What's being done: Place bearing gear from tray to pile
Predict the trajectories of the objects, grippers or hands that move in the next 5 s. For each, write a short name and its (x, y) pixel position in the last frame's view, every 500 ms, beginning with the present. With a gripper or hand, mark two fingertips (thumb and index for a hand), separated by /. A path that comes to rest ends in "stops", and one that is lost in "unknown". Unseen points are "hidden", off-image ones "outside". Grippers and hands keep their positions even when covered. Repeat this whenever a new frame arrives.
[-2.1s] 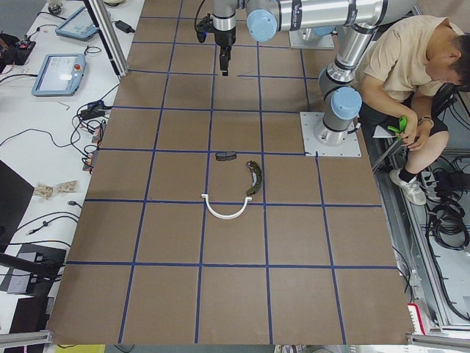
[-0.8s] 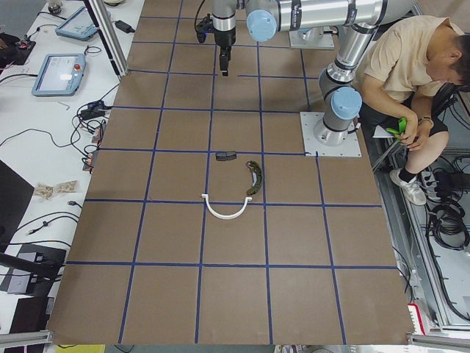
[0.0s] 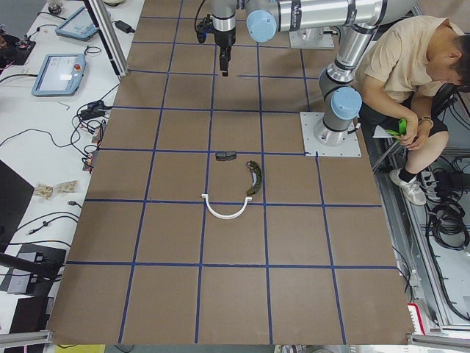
hand on the left: (401, 138)/(404, 144) (401, 139)/(404, 145) (400, 140)/(403, 146) (400, 141)/(403, 147) (401, 140)/(404, 146) (401, 140)/(404, 146) (401, 139)/(404, 145) (401, 139)/(404, 144) (401, 139)/(405, 144) (405, 136)/(408, 141) (423, 118)/(422, 124)
robot's right gripper: outside outside outside outside outside outside (213, 27)/(213, 24) (222, 57)/(223, 55) (228, 75)/(229, 73) (216, 55)/(218, 46) (208, 18)/(207, 9)

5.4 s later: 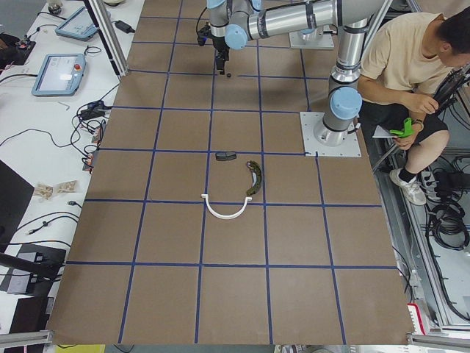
small black bearing gear: (228, 75) (228, 75) (228, 75) (228, 75) (228, 75) (226, 81) (218, 99) (209, 117) (206, 136) (213, 155) (220, 169)
small black bearing gear: hidden hidden hidden hidden hidden hidden hidden hidden (235, 56) (239, 72) (241, 82)
hand on the left: (436, 104)/(433, 112) (431, 97)/(437, 106) (427, 90)/(440, 101) (428, 92)/(446, 100) (435, 102)/(454, 103) (440, 108)/(459, 105) (443, 103)/(458, 102) (446, 99)/(458, 99) (445, 99)/(454, 100) (434, 109)/(440, 112) (427, 114)/(430, 119)
hand on the right: (400, 138)/(394, 141) (409, 133)/(403, 138) (417, 129)/(411, 135) (422, 126)/(416, 134) (424, 124)/(417, 133) (426, 123)/(419, 132) (428, 122)/(422, 132) (430, 121)/(425, 131) (429, 122)/(424, 132) (418, 127)/(412, 135) (412, 129)/(405, 135)
robot's left gripper: (223, 75)/(226, 62) (223, 74)/(228, 62) (223, 79)/(229, 68) (226, 80)/(230, 71) (227, 79)/(230, 74) (225, 76)/(227, 73) (213, 84)/(214, 81) (204, 111)/(206, 107) (207, 141)/(208, 136) (217, 166)/(218, 161) (225, 170)/(226, 166)
robot's right gripper: outside outside outside outside outside outside outside (226, 28)/(225, 26) (235, 61)/(236, 59) (239, 75)/(239, 73) (233, 71)/(235, 65)

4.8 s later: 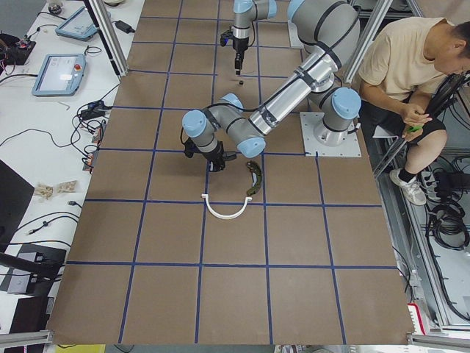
small black bearing gear: (218, 168) (223, 170) (228, 171) stops
hand on the left: (427, 115)/(430, 120) (426, 112)/(430, 118) (425, 108)/(429, 117) (426, 106)/(432, 113) (427, 104)/(434, 110) (427, 103)/(435, 108) (427, 104)/(433, 109) (427, 106)/(431, 110) (427, 108)/(429, 112) stops
hand on the right: (411, 130)/(405, 137) (413, 126)/(406, 133) (414, 122)/(407, 129) (416, 122)/(409, 130) (418, 123)/(411, 130) (420, 123)/(412, 131) (421, 124)/(414, 132) (422, 124)/(415, 133) (425, 125)/(419, 134) (428, 126)/(424, 135) (424, 123)/(419, 131)
robot's left gripper: (222, 169)/(223, 164) (226, 171)/(227, 167) (228, 177)/(231, 166) (215, 161)/(221, 145) (209, 118)/(214, 104) (220, 87)/(225, 75) (231, 84)/(236, 72) (238, 87)/(242, 75) (240, 87)/(243, 77) (240, 87)/(243, 78) (241, 84)/(242, 81)
robot's right gripper: (237, 76)/(239, 72) (222, 49)/(223, 38) (217, 10)/outside (224, 6)/outside (227, 7)/outside (229, 3)/outside outside outside outside stops

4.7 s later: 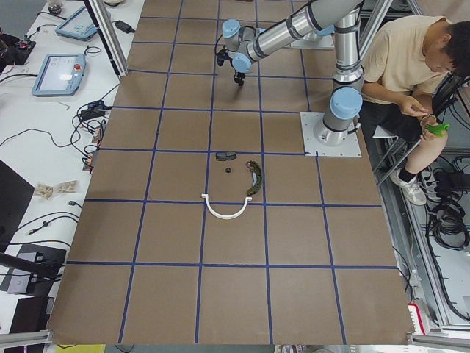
small black bearing gear: (241, 82) (236, 80) (232, 81) (224, 109) (216, 137) (216, 157) (218, 176) (222, 177) (227, 176) stops
hand on the left: (427, 110)/(427, 115) (426, 108)/(425, 113) (425, 105)/(424, 112) (423, 104)/(421, 111) (421, 104)/(419, 110) (437, 140)/(434, 147) (456, 181)/(453, 190) outside outside outside outside
hand on the right: (430, 126)/(425, 136) (420, 121)/(415, 128) (412, 116)/(405, 120) (406, 117)/(400, 122) (401, 119)/(396, 125) (413, 142)/(408, 150) (428, 170)/(423, 178) outside outside outside outside
robot's left gripper: (241, 87)/(243, 78) (240, 83)/(241, 80) (228, 82)/(228, 79) (215, 111)/(216, 106) (220, 151)/(221, 146) (223, 169)/(224, 164) (225, 175)/(226, 170) (228, 179)/(229, 175) stops

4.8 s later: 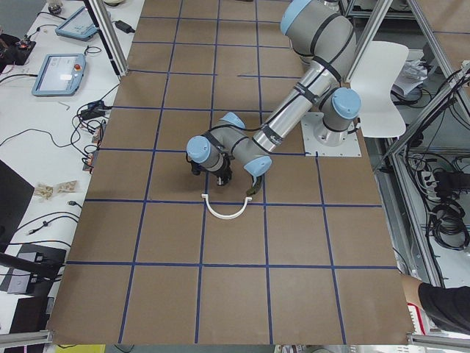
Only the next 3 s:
robot's left gripper: (230, 179)/(231, 173) (224, 181)/(225, 165) (202, 144)/(206, 126) (204, 88)/(209, 73) (220, 68)/(225, 55) (228, 66)/(232, 53) (229, 67)/(232, 52)

